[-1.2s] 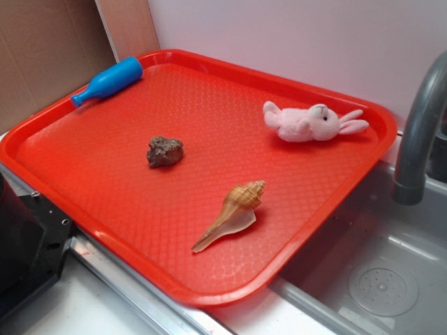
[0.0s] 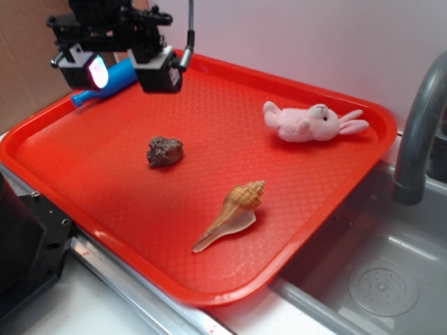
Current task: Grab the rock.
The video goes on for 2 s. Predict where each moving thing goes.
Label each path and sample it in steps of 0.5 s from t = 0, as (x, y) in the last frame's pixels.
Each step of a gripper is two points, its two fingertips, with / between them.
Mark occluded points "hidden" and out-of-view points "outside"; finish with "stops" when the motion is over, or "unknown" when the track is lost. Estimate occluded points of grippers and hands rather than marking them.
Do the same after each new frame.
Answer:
brown rock: (165, 151) (165, 151) (165, 151) (147, 133) (92, 75)
robot's right gripper: (105, 88)/(162, 89) (126, 111)/(174, 117) (148, 145)/(193, 158) (159, 150)/(190, 161) (93, 74)/(121, 84)

